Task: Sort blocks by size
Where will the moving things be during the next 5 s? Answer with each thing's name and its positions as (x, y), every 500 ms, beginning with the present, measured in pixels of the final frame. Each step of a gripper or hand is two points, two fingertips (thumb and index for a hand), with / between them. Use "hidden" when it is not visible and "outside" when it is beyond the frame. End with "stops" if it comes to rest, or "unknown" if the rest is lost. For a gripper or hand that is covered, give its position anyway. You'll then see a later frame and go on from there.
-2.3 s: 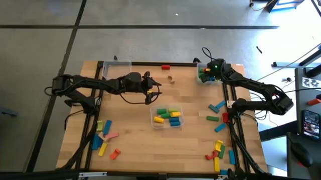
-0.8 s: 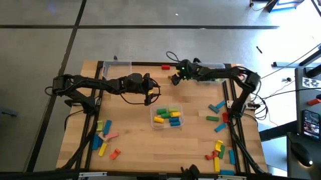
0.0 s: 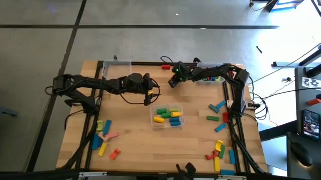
human hand: outside outside outside outside outside outside outside (149, 167)/(147, 154) (146, 164)/(146, 152) (144, 162)/(143, 151) (144, 162)/(143, 151)
robot's left gripper: (160, 87)/(160, 94) (160, 87)/(160, 94) (160, 87)/(160, 94) (160, 88)/(160, 95) (158, 83)/(160, 90) (159, 71)/(161, 77) (163, 65)/(164, 71) (165, 63)/(165, 69) (164, 63)/(164, 69) stops
robot's right gripper: (172, 79)/(174, 78) (174, 75)/(175, 74) (190, 67)/(191, 66) (207, 68)/(209, 67) (207, 73)/(211, 71) (200, 72)/(206, 68) (192, 80)/(198, 74) stops

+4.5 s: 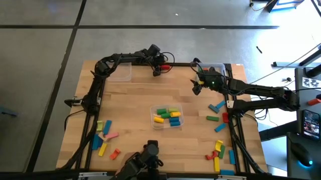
red cylinder block: (166, 67) (166, 67) (166, 69) (167, 73) (170, 80) (173, 80) (171, 80) stops
human hand: (144, 162)/(143, 151) (144, 162)/(143, 151) (145, 163)/(145, 152) (148, 167)/(147, 156) (149, 172)/(148, 161) (150, 174)/(149, 163) (152, 176)/(151, 166) (154, 178)/(154, 168) (152, 179)/(154, 173) outside outside
robot's left gripper: (163, 64)/(163, 70) (163, 66)/(163, 70) (163, 66)/(163, 70) (165, 67)/(165, 71) (165, 75)/(164, 79) (165, 76)/(165, 80) (166, 76)/(166, 80) (169, 77)/(169, 81) (173, 79)/(172, 83) (160, 79)/(160, 83) (149, 86)/(149, 90)
robot's right gripper: (191, 80)/(197, 73) (191, 80)/(197, 74) (191, 80)/(197, 74) (191, 80)/(197, 74) (191, 80)/(197, 74) (190, 83)/(195, 77) (181, 84)/(186, 78) (178, 83)/(183, 77) (177, 81)/(182, 75) (169, 80)/(174, 76) (170, 84)/(176, 79)

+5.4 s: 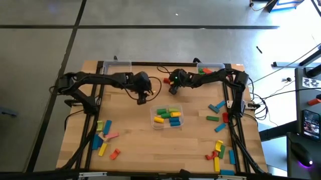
red cylinder block: (168, 81) (168, 82) (168, 83) (168, 84) (168, 86) (170, 81) (168, 99) (167, 118) (167, 122) stops
robot's left gripper: (148, 91)/(149, 95) (148, 93)/(148, 97) (148, 91)/(148, 96) (149, 91)/(149, 96) (149, 90)/(149, 95) (146, 92)/(146, 97) (147, 101)/(147, 106) (147, 110)/(146, 115) (146, 111)/(146, 117) (147, 111)/(146, 116) (150, 105)/(150, 110)
robot's right gripper: (170, 84)/(172, 82) (170, 86)/(172, 81) (169, 85)/(172, 78) (167, 88)/(169, 82) (168, 87)/(169, 84) (170, 84)/(171, 80) (169, 103)/(170, 99) (168, 123)/(168, 118) (166, 125)/(166, 120) (177, 129)/(176, 120) (196, 128)/(197, 119)

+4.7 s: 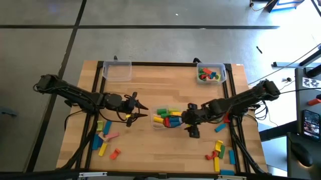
robot's left gripper: (148, 110)/(148, 115) (152, 100)/(152, 105) stops
robot's right gripper: (185, 129)/(185, 120) (201, 129)/(203, 119) (214, 136)/(217, 128) (219, 142)/(223, 134) (219, 145)/(223, 137) (218, 145)/(221, 139) (219, 143)/(220, 142) (219, 144)/(219, 143) (207, 131)/(207, 130) (199, 97)/(199, 97) (206, 73)/(206, 73)

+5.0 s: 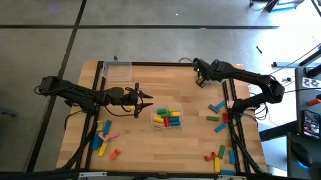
yellow arch block: hidden (204, 67) (204, 74) stops
robot's right gripper: (206, 73)/(206, 73) (210, 65)/(210, 65) (206, 67)/(211, 65) (198, 77)/(203, 73) (194, 99)/(197, 94) (197, 123)/(200, 117) (203, 147)/(203, 139) (210, 159)/(209, 151) (213, 162)/(212, 155) (210, 159)/(209, 154) (206, 148)/(206, 146)

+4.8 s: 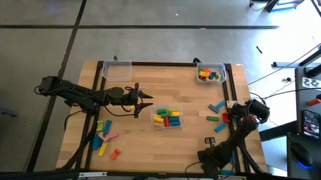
robot's right gripper: (209, 155)/(209, 154) (202, 134)/(202, 134) (200, 133)/(200, 133) (198, 140)/(199, 134) (197, 137)/(197, 135) (197, 128)/(197, 127) (198, 102)/(199, 101) (202, 81)/(202, 80) (204, 69)/(205, 68) (204, 70)/(205, 69) (203, 76)/(206, 73)

